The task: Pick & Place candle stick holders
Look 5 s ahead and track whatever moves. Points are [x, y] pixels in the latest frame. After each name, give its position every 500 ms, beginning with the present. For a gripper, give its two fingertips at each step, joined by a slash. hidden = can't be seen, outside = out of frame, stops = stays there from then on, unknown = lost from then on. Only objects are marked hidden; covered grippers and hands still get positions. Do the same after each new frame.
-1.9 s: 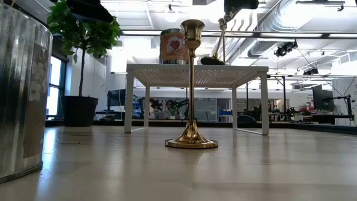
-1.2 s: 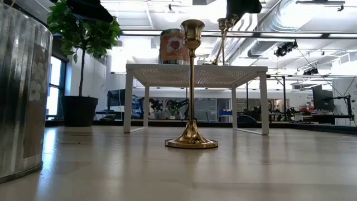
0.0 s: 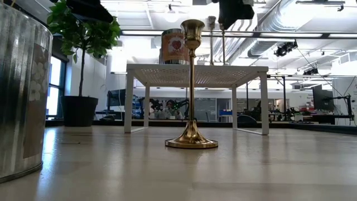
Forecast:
robot's left gripper: [114, 9]/outside [114, 9]/outside [114, 9]/outside [114, 8]/outside [115, 7]/outside [108, 6]/outside [99, 1]/outside [77, 4]/outside outside outside [29, 4]/outside
robot's right gripper: [222, 22]/[227, 28] [232, 18]/[236, 24] outside outside [287, 30]/[287, 31] [282, 36]/[282, 37] [279, 34]/[279, 35] [278, 33]/[278, 34] [280, 31]/[280, 33] [282, 25]/[282, 29] [287, 23]/[286, 28]

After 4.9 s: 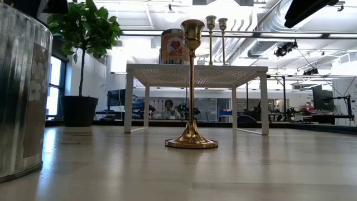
robot's left gripper: [33, 1]/outside [35, 25]/outside [34, 26]/outside [12, 20]/outside [38, 34]/outside [42, 33]/outside [42, 33]/outside [43, 40]/[31, 6] [31, 55]/[15, 24] [36, 56]/[22, 27] [37, 55]/[22, 27]
robot's right gripper: [286, 23]/[285, 28] [294, 16]/[291, 24] [293, 6]/[288, 17] [296, 5]/[290, 16] [298, 1]/[293, 14] [297, 0]/[291, 13] outside/[298, 5] outside outside outside outside

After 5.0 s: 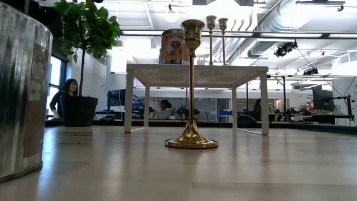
silver tin with flower label: [22, 92] [22, 92] [22, 92] [22, 92] [22, 92] [22, 92] [22, 92] [22, 92] [22, 92] [24, 92] [30, 78]
robot's left gripper: [37, 55]/[22, 27] [39, 56]/[26, 28] [39, 56]/[26, 28] [37, 55]/[21, 26] [37, 54]/[21, 26] [24, 70]/[8, 44] [18, 68]/outside [39, 55]/[23, 23] [44, 57]/[29, 30] [45, 53]/[33, 35] [28, 63]/[20, 53]

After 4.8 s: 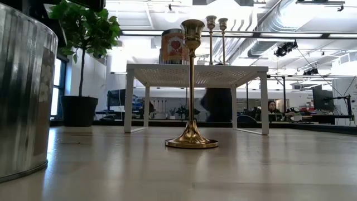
silver tin with flower label: [26, 93] [37, 56] [47, 20] [131, 4] [151, 16] [148, 29] [145, 42] [146, 46] [149, 48] [151, 49] [152, 50]
robot's left gripper: [29, 65]/[17, 52] [27, 59]/[26, 58] outside outside [148, 6]/[148, 6] [141, 17]/[141, 17] [143, 34]/[143, 34] [144, 41]/[144, 41] [149, 41]/[149, 41] [149, 46]/[150, 45] [154, 45]/[154, 44]
robot's right gripper: outside/[296, 0] outside outside outside outside outside outside outside outside stops

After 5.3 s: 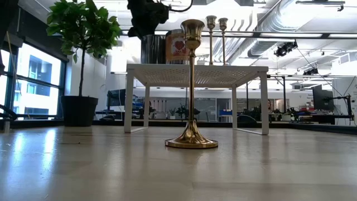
robot's left gripper: [154, 45]/[154, 44] [154, 44]/[155, 44] [149, 46]/[149, 46] [152, 43]/[152, 43] [155, 42]/[155, 41] [155, 42]/[155, 42] [156, 42]/[156, 41] [154, 43]/[156, 41] [157, 26]/[159, 23] outside outside

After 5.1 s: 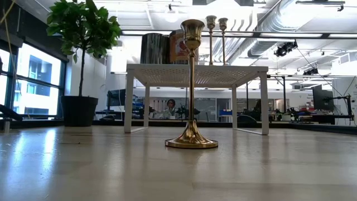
brass candlestick holder: [191, 84] [191, 84] [191, 84] [191, 84] [191, 84] [191, 84] [191, 84] [192, 84] [201, 63] [222, 21] [238, 2]
robot's right gripper: outside outside outside [253, 9]/[248, 22] [217, 50]/[220, 58] [181, 57]/[193, 65] [174, 62]/[186, 69] [182, 69]/[183, 70] [185, 67]/[186, 68] outside outside

